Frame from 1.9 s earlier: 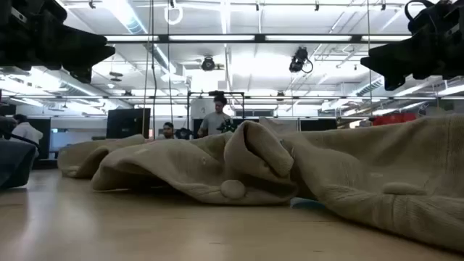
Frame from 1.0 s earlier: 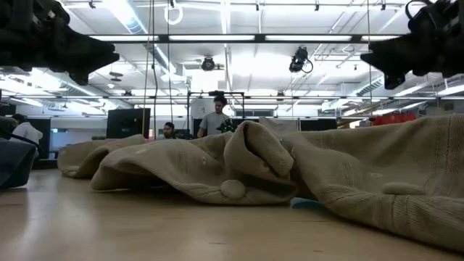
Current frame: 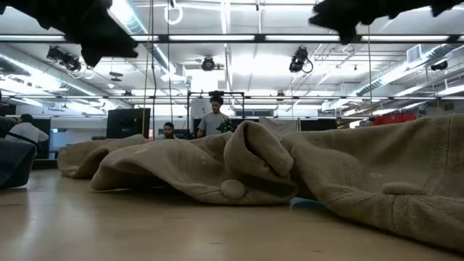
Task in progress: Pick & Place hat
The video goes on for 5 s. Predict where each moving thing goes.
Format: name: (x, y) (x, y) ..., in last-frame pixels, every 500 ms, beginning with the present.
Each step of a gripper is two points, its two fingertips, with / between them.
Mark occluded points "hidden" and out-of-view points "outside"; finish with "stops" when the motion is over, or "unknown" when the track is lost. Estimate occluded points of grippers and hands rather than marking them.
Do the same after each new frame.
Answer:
tan cap: (107, 157) (107, 157) (107, 157) (109, 157) (124, 148) (155, 110) (164, 116) (166, 129) (161, 138) (158, 141) (157, 143)
robot's left gripper: (138, 58)/(137, 49) (130, 96)/(127, 92) (138, 111)/(137, 111) (135, 136)/(128, 141) (138, 149)/(138, 149) (165, 90)/(165, 90) (153, 98)/(154, 98) (146, 131)/(147, 131) (135, 138)/(136, 138) (130, 139)/(138, 139) (151, 113)/(161, 115)
robot's right gripper: (310, 15)/(307, 24) (287, 77)/(285, 82) (285, 98)/(284, 101) (282, 94)/(281, 98) (281, 93)/(280, 97) (281, 92)/(280, 96) (280, 91)/(279, 95) (284, 97)/(283, 101) (285, 98)/(284, 102) stops

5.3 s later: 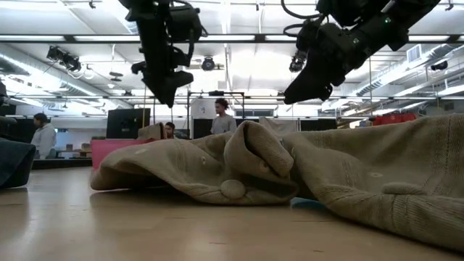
tan cap: (203, 167) (203, 167) (203, 167) (203, 167) (203, 167) (203, 167) (205, 167) (212, 168) (220, 164) (214, 153) (216, 134)
tan cap: (388, 175) (388, 175) (388, 175) (388, 175) (388, 175) (388, 175) (389, 176) (393, 175) (399, 172) (402, 170) (402, 170)
robot's left gripper: (164, 103)/(170, 106) (171, 83)/(173, 86) (188, 32)/(187, 26) (202, 63)/(203, 56) (202, 82)/(202, 77) (200, 80)/(199, 73) (198, 78)/(197, 71) (196, 82)/(195, 75) (209, 111)/(207, 107) (218, 106)/(217, 97) (202, 124)/(202, 121)
robot's right gripper: (285, 94)/(284, 100) (286, 58)/(281, 69) (314, 4)/(300, 23) (362, 47)/(340, 69) (300, 75)/(285, 90) (245, 110)/(241, 117) (245, 138)/(244, 140) (252, 151)/(251, 150) (246, 138)/(246, 137) (220, 111)/(220, 111) (222, 92)/(222, 92)

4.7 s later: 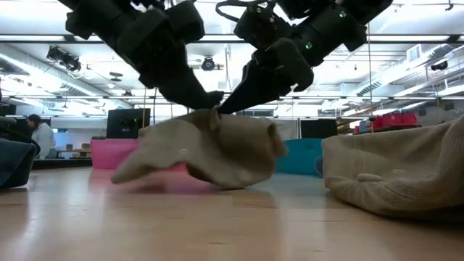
tan cap: (157, 143) (157, 143) (157, 143) (157, 143) (156, 144) (153, 147) (151, 151) stops
tan cap: (205, 149) (223, 125) (218, 139) (198, 99) (183, 87) (174, 119) (164, 150) stops
tan cap: (402, 170) (402, 170) (402, 170) (402, 170) (402, 170) (402, 170) (402, 170) (402, 170) (402, 170) (402, 170) (411, 165)
robot's left gripper: (212, 113)/(211, 108) (204, 122)/(204, 120) (204, 122)/(204, 122) (182, 90)/(183, 90) (159, 69)/(160, 69) (155, 115)/(155, 115) (135, 145)/(136, 145) (142, 130)/(149, 131) (162, 100)/(168, 102) (218, 47)/(212, 42) (217, 69)/(210, 61)
robot's right gripper: (221, 110)/(221, 110) (221, 91)/(221, 91) (231, 104)/(230, 103) (258, 84)/(258, 77) (284, 72)/(283, 68) (289, 78)/(287, 74) (289, 78)/(288, 74) (292, 72)/(288, 73) (365, 57)/(350, 79) (423, 123)/(402, 133) (434, 135)/(417, 135)

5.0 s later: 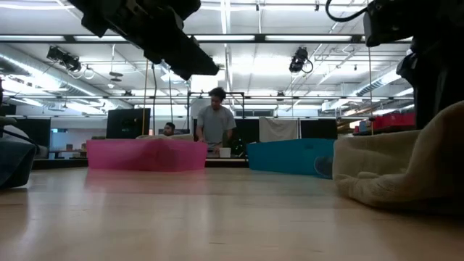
tan cap: (411, 165) (420, 167) (360, 132) (327, 138) (305, 143) (302, 116) (261, 83) (186, 66) (181, 91) (176, 116) (172, 130)
dark blue cap: (388, 163) (388, 163) (388, 163) (376, 163) (369, 162) stops
robot's left gripper: (217, 69)/(210, 61) (214, 57)/(206, 46) (239, 40)/(232, 26) (273, 83)/(270, 66) (258, 137)/(259, 130) (260, 132)/(260, 131) (224, 97)/(224, 96) (150, 69)/(153, 68) (131, 116)/(135, 116) (136, 143)/(144, 143) (151, 110)/(164, 108)
robot's right gripper: (434, 135)/(417, 135) (456, 168)/(437, 165) (307, 124)/(307, 123) (270, 120)/(270, 120) (268, 118)/(268, 118) (270, 119)/(264, 115) (296, 46)/(290, 39) (338, 52)/(326, 57) (338, 53)/(326, 58) (340, 54)/(326, 59) (341, 56)/(327, 60)

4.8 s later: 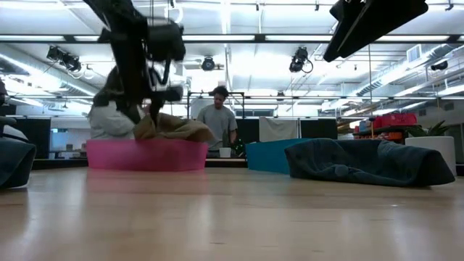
tan cap: (173, 130) (172, 130) (172, 130) (165, 126) (157, 122) (154, 123) (159, 131) (162, 129) (160, 130) (155, 133) (154, 133)
robot's left gripper: (144, 129)/(156, 128) (155, 98)/(166, 98) (157, 110)/(167, 112) (152, 132)/(156, 134) (143, 108)/(143, 108) (167, 115)/(168, 115) (150, 135)/(152, 135) (164, 109)/(171, 110) (182, 127)/(183, 127) (172, 161)/(172, 161) (170, 136)/(171, 136)
robot's right gripper: (341, 55)/(327, 59) (342, 57)/(328, 60) (342, 58)/(328, 61) (342, 57)/(328, 61) (342, 57)/(329, 61) (342, 57)/(329, 61) (345, 59)/(331, 63) (349, 69)/(335, 71) (344, 64)/(331, 67) (342, 61)/(328, 65) (342, 61)/(328, 65)

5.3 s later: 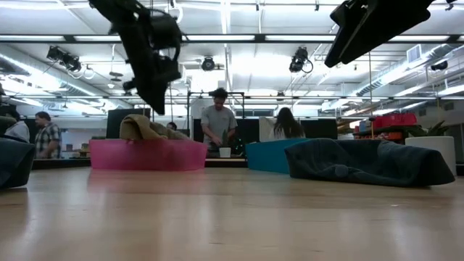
dark blue cap: (368, 162) (368, 162) (368, 162) (368, 162) (368, 162) (368, 162) (368, 162) (371, 136) (376, 93) (328, 83) (313, 115)
robot's left gripper: (161, 115)/(163, 115) (175, 70)/(176, 69) (183, 64)/(183, 62) (185, 55)/(185, 51) (186, 56)/(186, 51) (196, 65)/(197, 60) (198, 70)/(198, 64) (198, 70)/(198, 65) (196, 78)/(197, 73) stops
robot's right gripper: (342, 62)/(328, 65) (346, 45)/(333, 50) (347, 19)/(338, 30) (346, 66)/(334, 77) (337, 62)/(328, 74) (338, 74)/(327, 84) (338, 126)/(330, 128) (345, 160)/(341, 158) (342, 100)/(340, 100) (309, 68)/(309, 68) (291, 114)/(291, 114)

